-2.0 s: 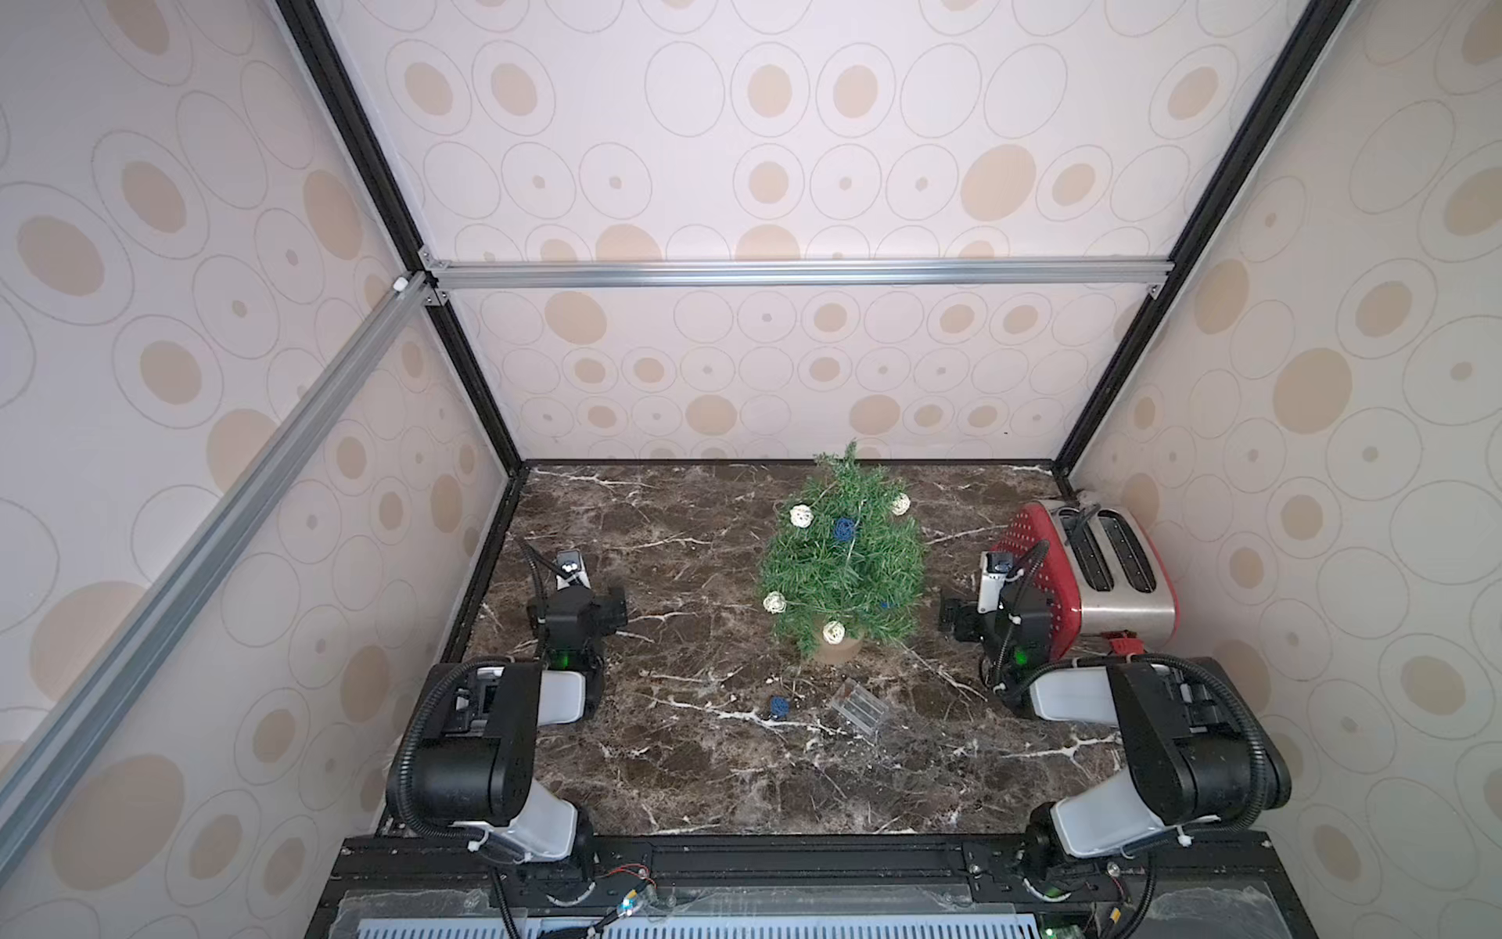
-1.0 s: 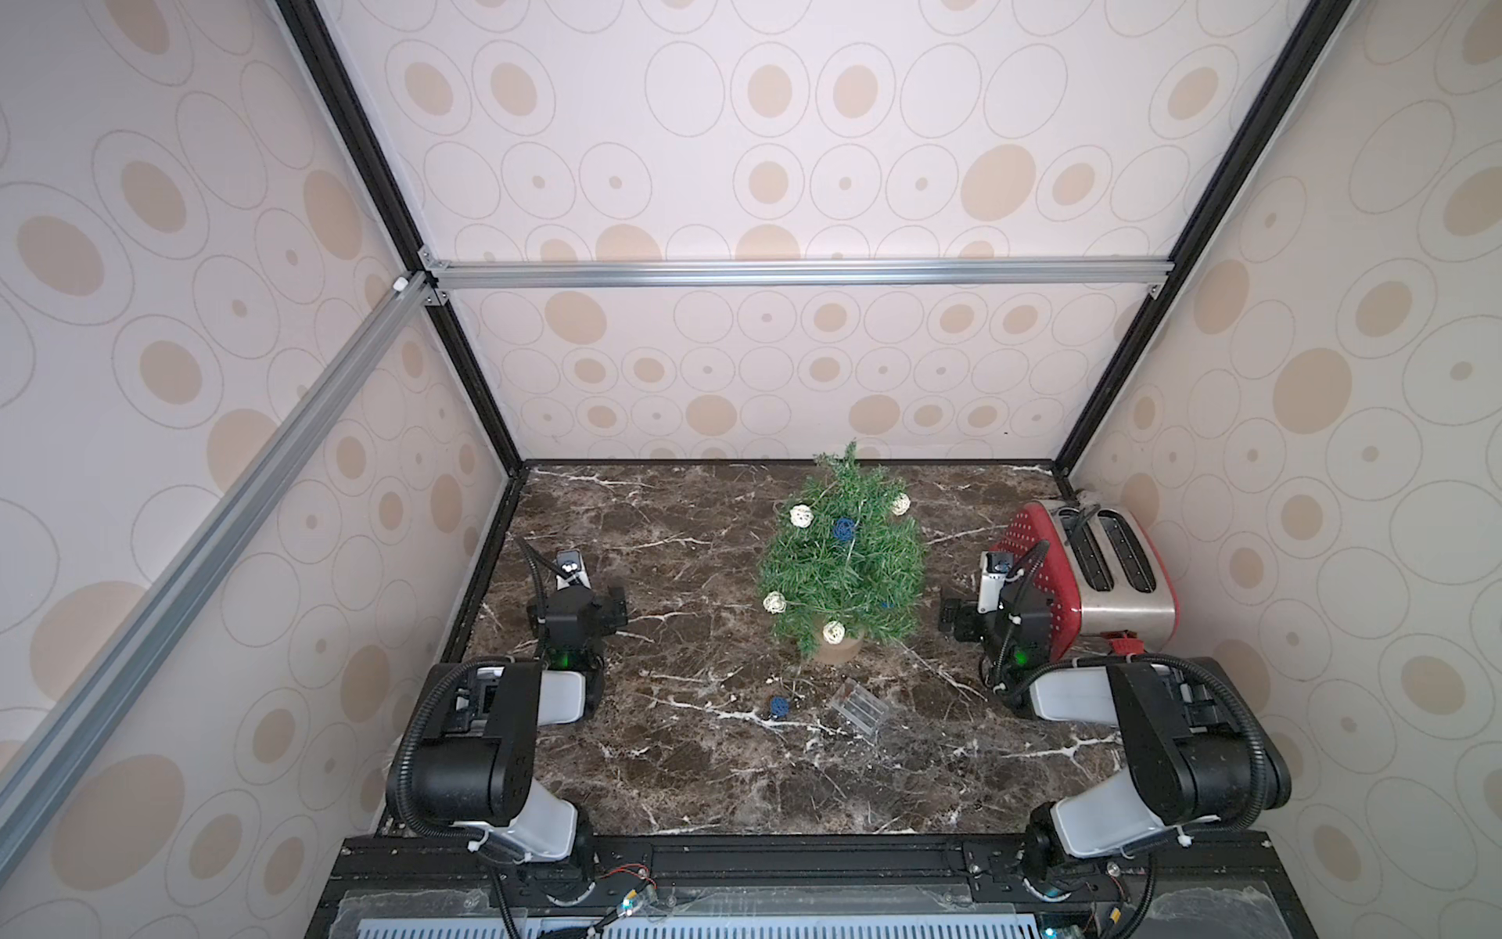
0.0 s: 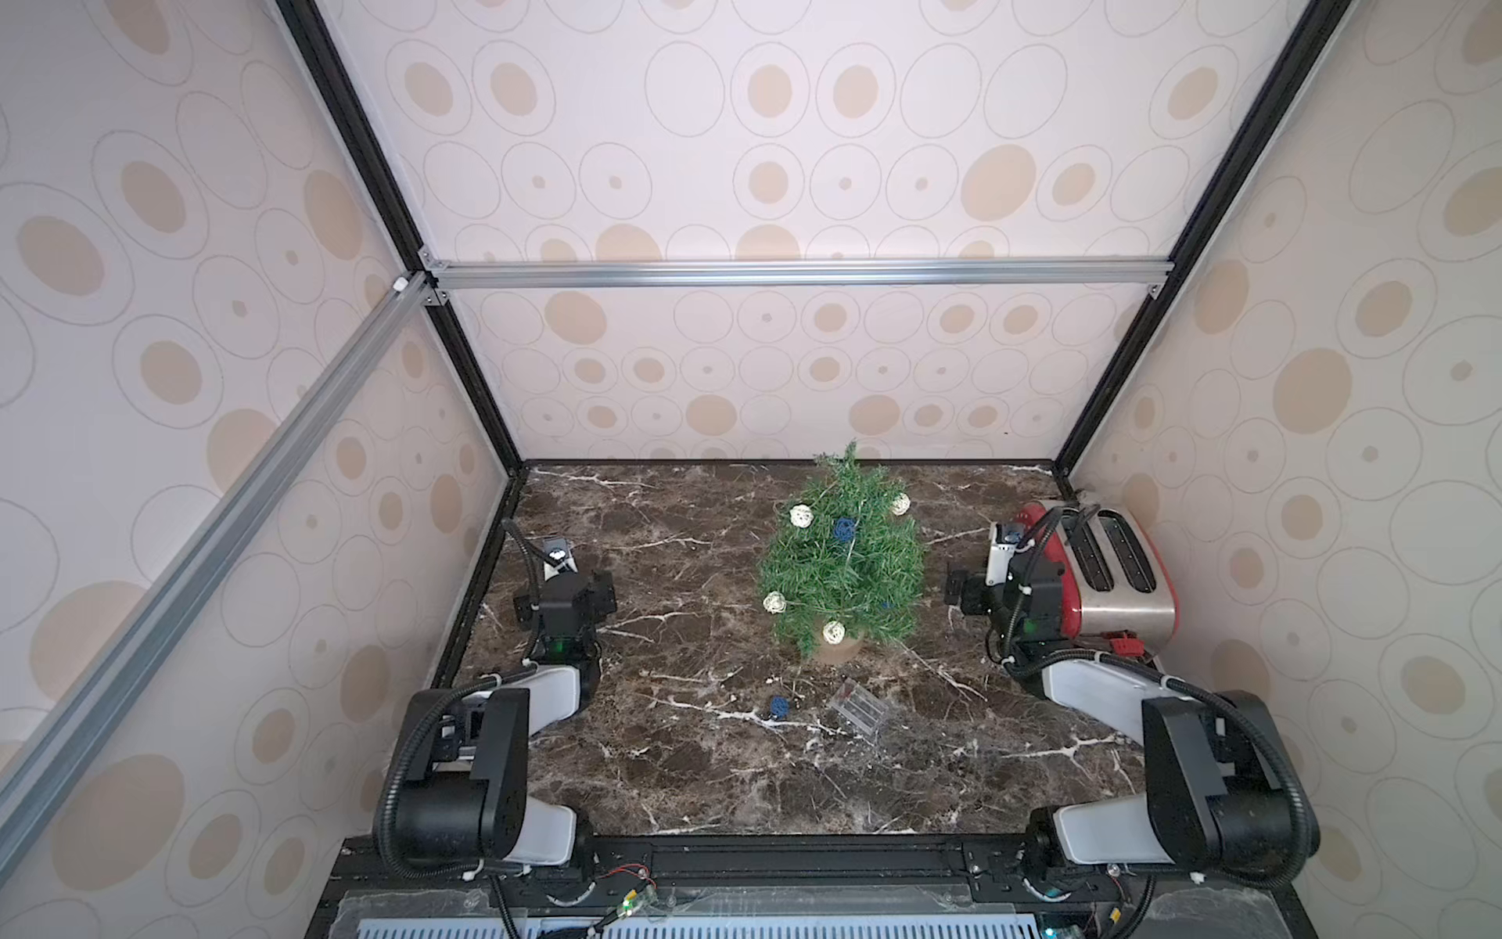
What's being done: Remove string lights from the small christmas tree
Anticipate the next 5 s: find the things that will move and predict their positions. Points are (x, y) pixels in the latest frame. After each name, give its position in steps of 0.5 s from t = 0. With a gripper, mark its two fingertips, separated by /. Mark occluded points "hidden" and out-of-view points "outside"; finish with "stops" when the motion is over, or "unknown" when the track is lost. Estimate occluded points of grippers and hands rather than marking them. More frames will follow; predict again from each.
string lights with blue and white balls: (833, 606) (833, 606) (833, 606) (833, 606) (833, 606) (833, 606) (834, 606) (837, 604) (839, 597) (839, 587) (834, 571)
robot's left gripper: (533, 585)/(593, 572) (515, 538)/(571, 505) (557, 524)/(598, 486) (591, 494)/(616, 454) (624, 483)/(648, 447) (634, 481)/(665, 449) (651, 484)/(690, 453) (654, 465)/(698, 438) (659, 446)/(706, 420) (675, 410)/(723, 388) (713, 404)/(756, 391)
robot's right gripper: (951, 565)/(1010, 567) (977, 527)/(1033, 552) (972, 535)/(1016, 564) (910, 594)/(944, 589) (822, 630)/(853, 615) (819, 614)/(838, 608) (830, 605)/(832, 604) (855, 592)/(857, 591) (886, 539)/(888, 538) (894, 466)/(897, 465) (857, 406)/(860, 405)

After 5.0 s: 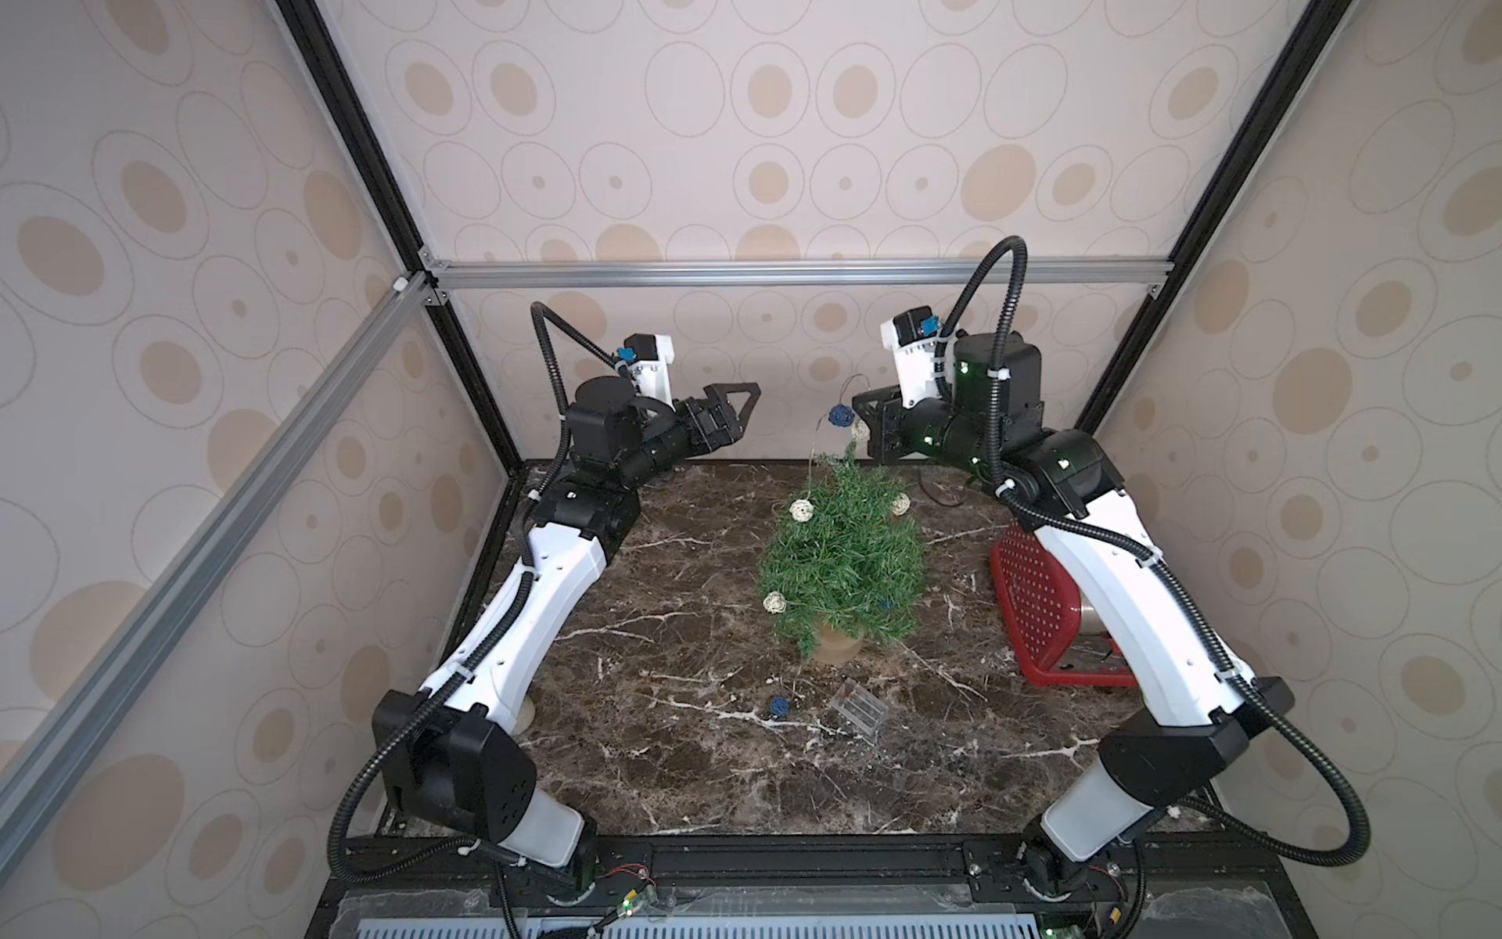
string lights with blue and white balls: (833, 570) (826, 563) (823, 559) (817, 556) (817, 556) (817, 556) (812, 556) (805, 556) (797, 563) (793, 570) (789, 575)
robot's left gripper: (715, 404)/(758, 391) (750, 403)/(787, 394) (759, 417)/(791, 411) (772, 414)/(785, 411) (771, 398)/(795, 393) (789, 406)/(803, 404) (775, 389)/(775, 389) (757, 380)/(758, 380) (725, 411)/(726, 411) (685, 424)/(687, 424) (643, 425)/(644, 424)
robot's right gripper: (854, 402)/(857, 402) (814, 376)/(816, 375) (808, 364)/(810, 363) (801, 368)/(803, 367) (795, 372)/(797, 372) (793, 370)/(794, 369) (795, 393)/(796, 392) (799, 403)/(800, 402) (784, 429)/(786, 428) (773, 450)/(775, 448) (760, 463)/(762, 462)

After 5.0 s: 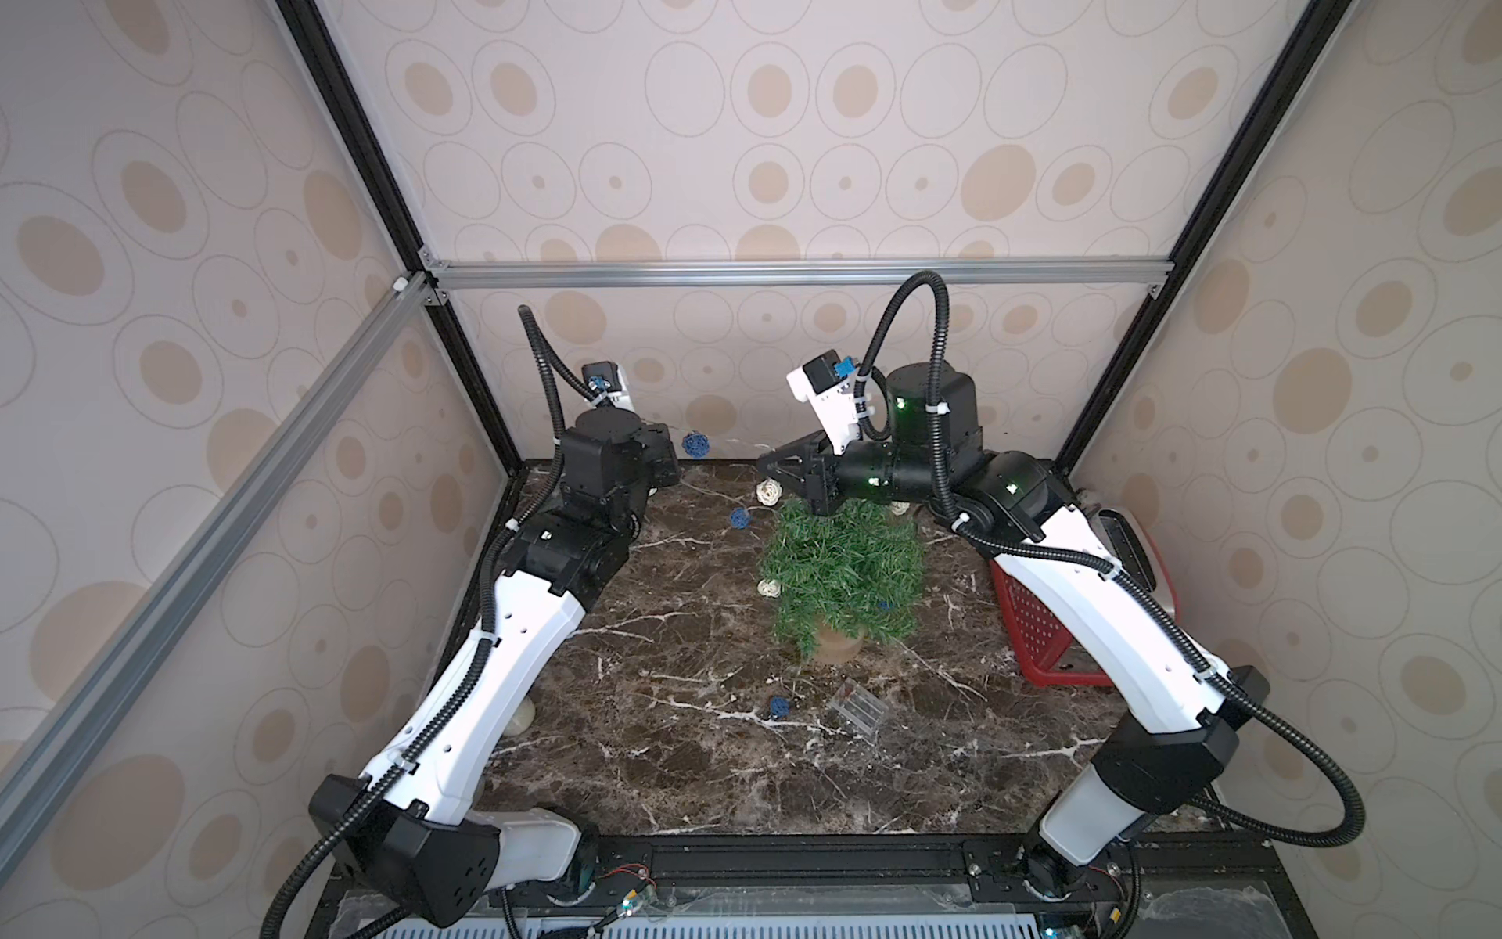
string lights with blue and white balls: (789, 575) (781, 581) (782, 588) (796, 604) (812, 610) (824, 610) (829, 610) (852, 603) (878, 590) (898, 561) (918, 526)
robot's left gripper: (640, 424)/(641, 423) (627, 430)/(629, 430) (666, 431)/(668, 431) (751, 459)/(752, 459) (802, 462)/(803, 462) (836, 471)/(837, 472) (833, 458)/(841, 462) (800, 452)/(850, 471) (734, 440)/(799, 461) (700, 439)/(772, 461) (698, 440)/(771, 463)
robot's right gripper: (760, 463)/(762, 462) (760, 464)/(762, 463) (755, 509)/(761, 503) (755, 612)/(779, 569) (759, 622)/(782, 572) (765, 598)/(772, 583) (790, 589)/(791, 586) (845, 577)/(847, 575) (928, 507)/(931, 505) (974, 431)/(978, 430) (1012, 359)/(1016, 358)

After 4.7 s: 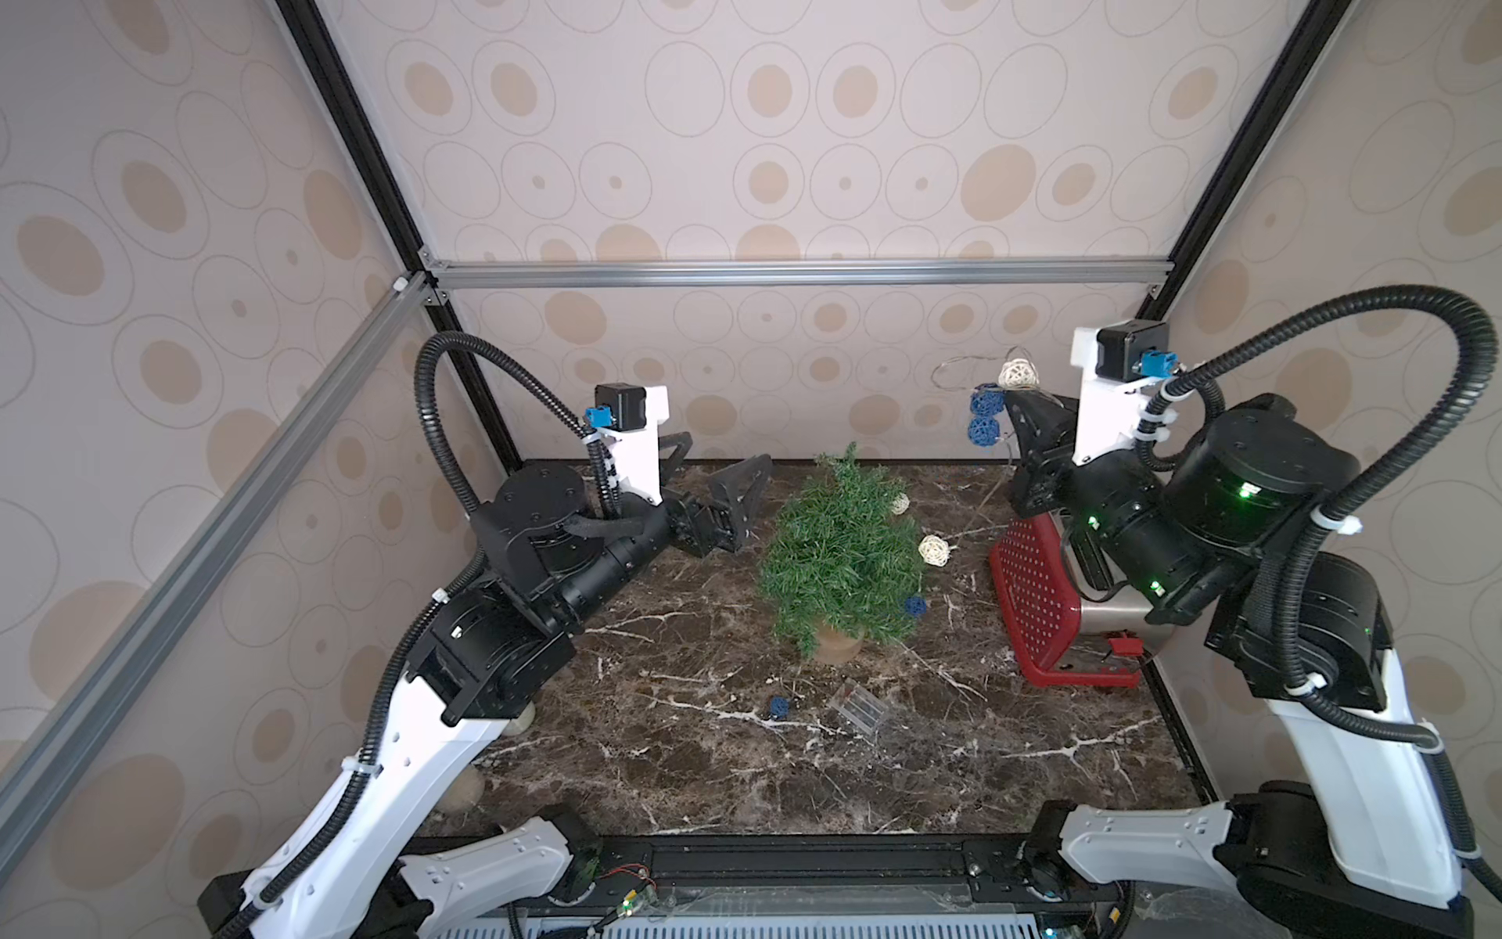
string lights with blue and white balls: (911, 545) (925, 509) (925, 481) (888, 490) (863, 499) (855, 496) (851, 493) (847, 493) (842, 496) (837, 489) (831, 477)
robot's left gripper: (698, 440)/(771, 462) (700, 435)/(774, 460) (687, 396)/(766, 417) (693, 362)/(762, 374) (752, 337)/(806, 353) (794, 362)/(835, 372) (832, 363)/(869, 376) (845, 374)/(858, 378) (834, 359)/(835, 360) (817, 308)/(818, 309) (770, 259)/(771, 259)
robot's right gripper: (1008, 395)/(1012, 394) (1025, 317)/(1029, 316) (1024, 254)/(1027, 254) (947, 267)/(949, 267) (890, 293)/(892, 293) (881, 267)/(882, 267) (868, 266)/(869, 266) (845, 273)/(846, 273) (843, 278)/(844, 278) (841, 298)/(842, 299) (840, 297)/(845, 299)

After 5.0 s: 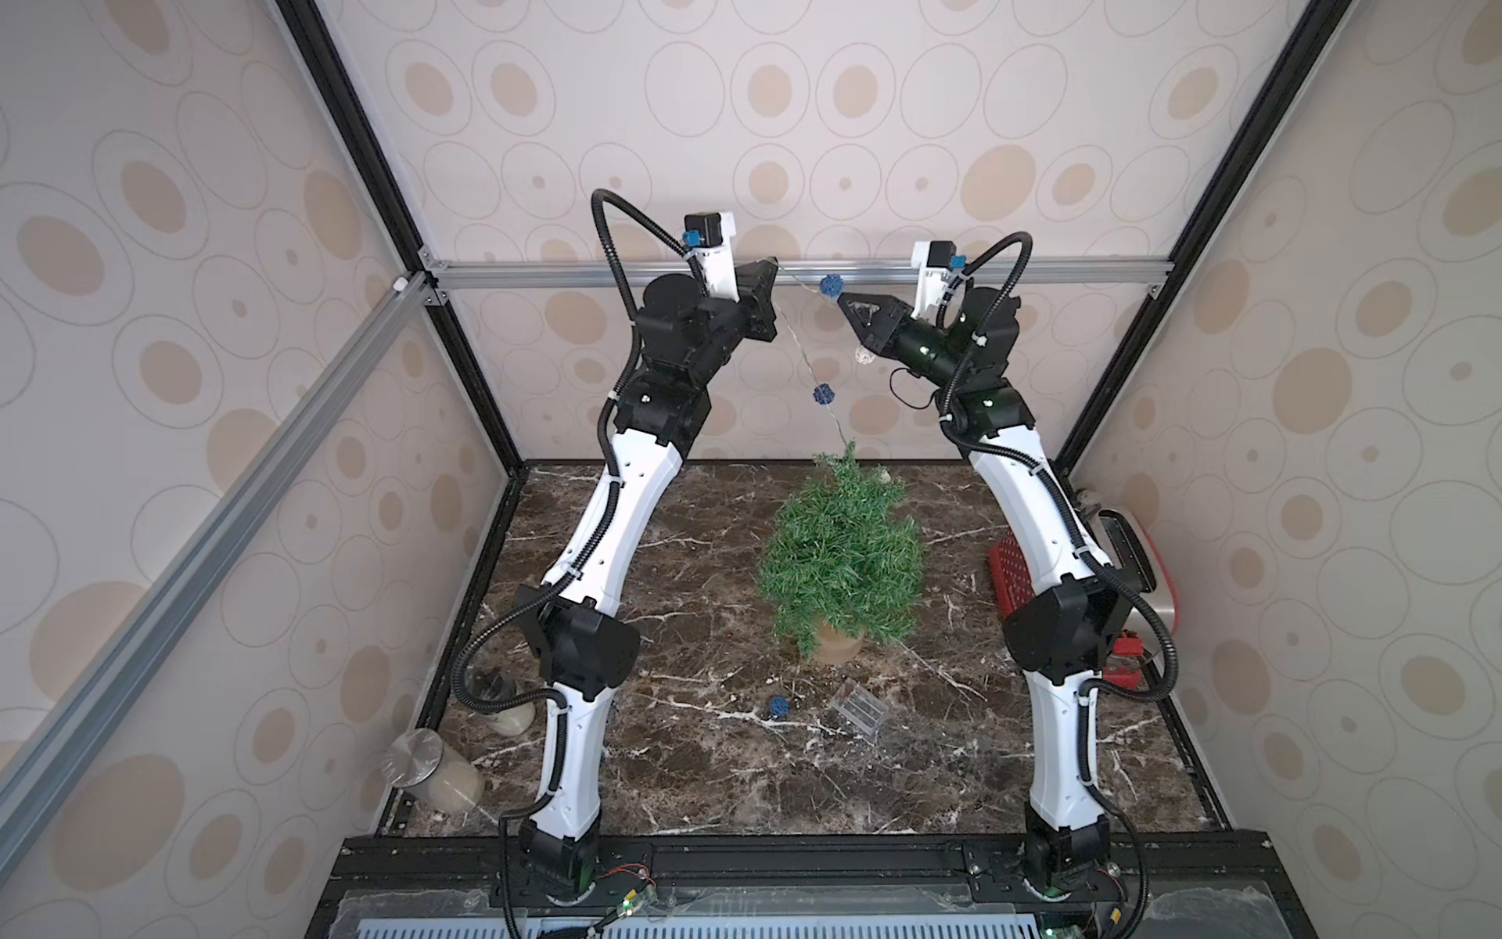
string lights with blue and white balls: (831, 477) (790, 484) (786, 485) (793, 488) (791, 496) (803, 495) (814, 496) (816, 501) (810, 502) (802, 504) (801, 512)
robot's left gripper: (770, 259)/(771, 259) (733, 238)/(735, 238) (719, 248)/(721, 248) (731, 262)/(732, 262) (734, 262)/(735, 262) (747, 272)/(748, 273) (764, 296)/(766, 296) (765, 298)/(766, 298) (759, 312)/(761, 312) (747, 353)/(748, 353) (743, 364)/(745, 364)
robot's right gripper: (840, 297)/(845, 299) (834, 303)/(849, 311) (832, 324)/(850, 331) (816, 395)/(834, 397) (806, 426)/(815, 424) (839, 431)/(840, 431) (877, 417)/(879, 417) (894, 374)/(896, 374) (853, 350)/(854, 350) (808, 359)/(809, 359) (798, 364)/(799, 364)

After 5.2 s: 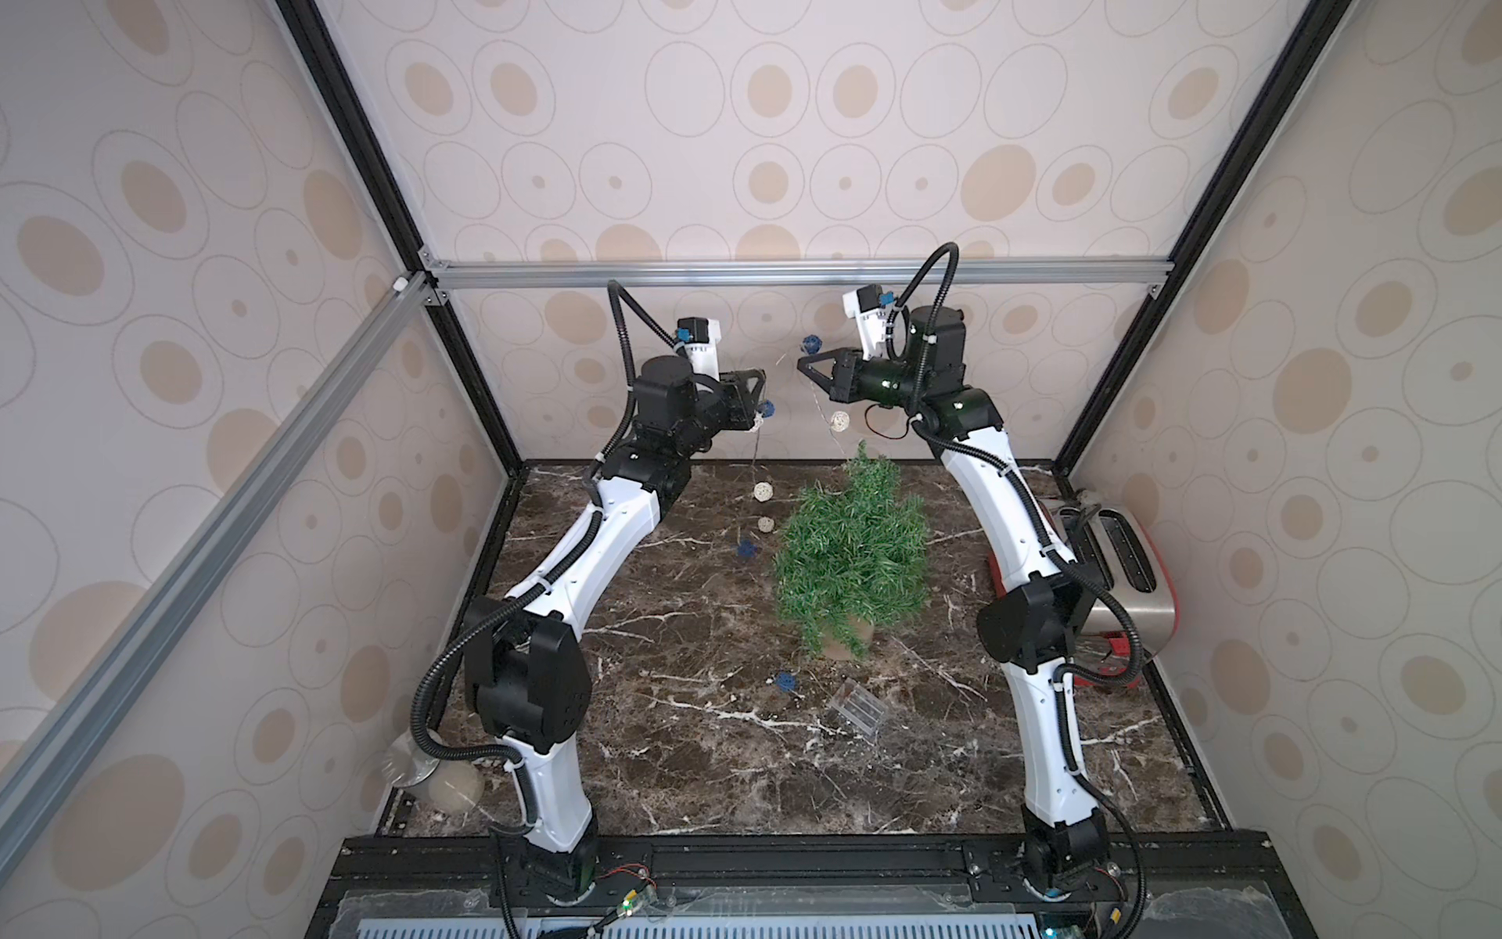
robot's left gripper: (747, 374)/(762, 373) (731, 386)/(778, 380) (714, 390)/(763, 380) (681, 397)/(736, 384) (752, 388)/(786, 379) (814, 397)/(836, 397) (836, 408)/(844, 407) (847, 402)/(848, 402) (841, 371)/(841, 371) (836, 358)/(837, 358) (809, 373)/(809, 373)
robot's right gripper: (798, 364)/(799, 364) (799, 381)/(800, 381) (837, 383)/(839, 383) (861, 365)/(863, 365) (829, 362)/(830, 363) (821, 365)/(822, 366) (820, 367)/(821, 367) (819, 366)/(821, 366) (825, 373)/(851, 380) (846, 381)/(874, 390) (851, 406)/(880, 415)

